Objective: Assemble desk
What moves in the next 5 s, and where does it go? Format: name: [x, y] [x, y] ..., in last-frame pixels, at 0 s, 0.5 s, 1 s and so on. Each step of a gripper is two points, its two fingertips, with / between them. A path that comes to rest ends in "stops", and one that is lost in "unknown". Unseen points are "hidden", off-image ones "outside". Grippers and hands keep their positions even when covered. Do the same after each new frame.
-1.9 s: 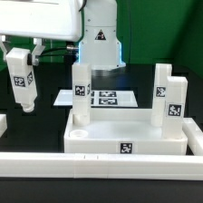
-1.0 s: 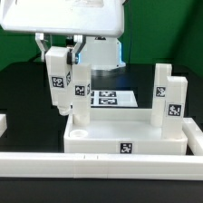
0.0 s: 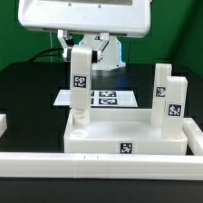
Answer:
white desk leg: [81, 79] [82, 81] [84, 83] [85, 86] [83, 94] [82, 99] [80, 101] [76, 102] stops
white desk top with attached legs: [126, 127] [126, 127] [126, 127] [126, 127] [126, 127] [125, 127] [122, 127] stops
gripper: [73, 60]/[91, 62] [87, 63]/[105, 64] [80, 63]/[99, 65] [79, 65]/[97, 67] [75, 77]/[93, 79] [75, 82]/[93, 84] [73, 82]/[91, 85] [63, 81]/[100, 87] [60, 65]/[100, 71] [59, 67]/[99, 71] [51, 70]/[90, 71]

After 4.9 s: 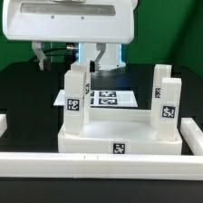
gripper: [50, 70]/[89, 71] [55, 77]/[94, 79] [56, 82]/[90, 84] [64, 82]/[82, 83] [66, 82]/[80, 85] [72, 82]/[80, 86] [73, 82]/[81, 87] [63, 82]/[93, 88] [58, 84]/[96, 87] [55, 85]/[95, 85] [63, 85]/[86, 85]

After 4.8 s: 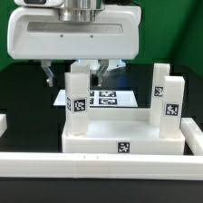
white desk top with attached legs: [124, 126] [124, 129] stops
gripper: [56, 86]/[92, 85] [65, 85]/[83, 85] [67, 84]/[83, 86] [69, 84]/[81, 88] [74, 85]/[79, 89] [78, 86]/[76, 90] [77, 84]/[79, 93] [71, 85]/[88, 94] [64, 87]/[96, 94] [58, 88]/[97, 92] [55, 88]/[92, 89]

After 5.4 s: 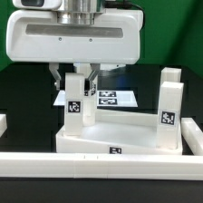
gripper: [65, 89]/[82, 89] [64, 89]/[81, 90] [62, 89]/[74, 91] [64, 88]/[72, 92] [67, 88]/[69, 92] [73, 89]/[67, 93] [76, 88]/[66, 95] [72, 87]/[72, 96] [65, 88]/[80, 96] [59, 89]/[88, 95] [56, 91]/[93, 94]

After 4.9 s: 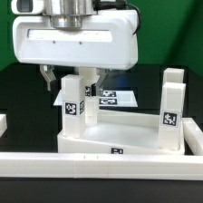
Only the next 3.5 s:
gripper: [57, 91]/[93, 94] [63, 92]/[84, 93] [65, 92]/[82, 93] [66, 91]/[77, 94] [69, 91]/[73, 95] [76, 91]/[72, 95] [77, 91]/[69, 95] [80, 91]/[67, 97]

